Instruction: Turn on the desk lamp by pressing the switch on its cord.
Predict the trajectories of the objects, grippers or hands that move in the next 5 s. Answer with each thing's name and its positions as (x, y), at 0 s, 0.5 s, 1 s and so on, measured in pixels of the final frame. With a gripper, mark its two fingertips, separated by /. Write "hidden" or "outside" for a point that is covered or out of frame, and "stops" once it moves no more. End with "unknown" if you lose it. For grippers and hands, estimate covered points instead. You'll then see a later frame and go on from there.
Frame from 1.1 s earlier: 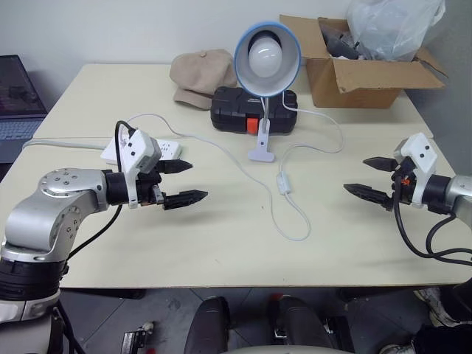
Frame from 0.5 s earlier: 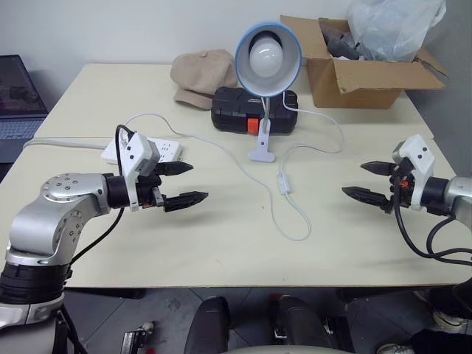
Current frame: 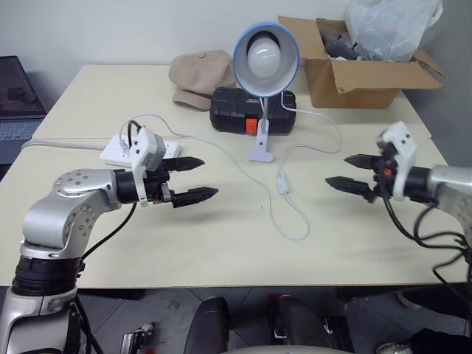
white inline cord switch: (283, 184) (283, 184) (283, 184) (283, 184) (284, 182) (284, 180) (284, 166) (280, 156) (273, 158) (270, 160) (268, 160)
left gripper: (205, 162)/(219, 190) (223, 191)/(232, 223) (229, 195)/(237, 227) (228, 193)/(237, 226) (226, 191)/(236, 223) (225, 187)/(235, 218) (230, 166)/(240, 195) (249, 149)/(258, 174) (266, 152)/(274, 170) (271, 156)/(278, 169) (272, 159)/(278, 168)
right gripper: (344, 159)/(324, 180) (281, 170)/(277, 169) (277, 176)/(271, 173) (276, 179)/(268, 176) (277, 178)/(271, 175) (278, 176)/(274, 173) (280, 158)/(276, 155) (276, 146)/(272, 143) (269, 147)/(264, 145) (265, 150)/(261, 147) (263, 150)/(259, 147)

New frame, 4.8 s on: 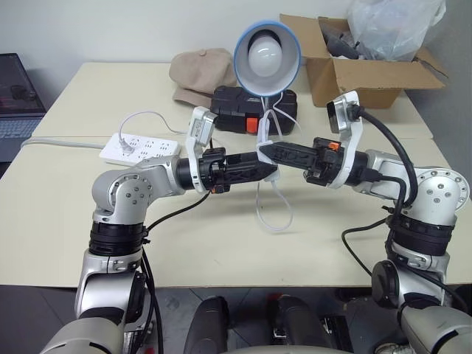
white inline cord switch: (268, 161) (268, 159) (266, 157) (265, 157) (266, 158) (267, 157) (267, 155) (274, 164) (277, 173) (271, 176) (266, 176)
left gripper: (271, 158)/(278, 168) (274, 161)/(279, 167) (271, 161)/(278, 172) (269, 160)/(278, 175) (267, 159)/(277, 177) (267, 160)/(276, 179) (265, 165)/(273, 185) (251, 184)/(257, 209) (243, 201)/(248, 232) (232, 187)/(242, 219) (212, 161)/(226, 192)
right gripper: (263, 151)/(259, 148) (263, 149)/(258, 146) (260, 148)/(256, 144) (259, 147)/(255, 143) (261, 149)/(256, 145) (262, 148)/(257, 144) (262, 145)/(257, 141) (269, 155)/(266, 152) (274, 167)/(271, 163) (289, 158)/(276, 162) (299, 150)/(281, 164)

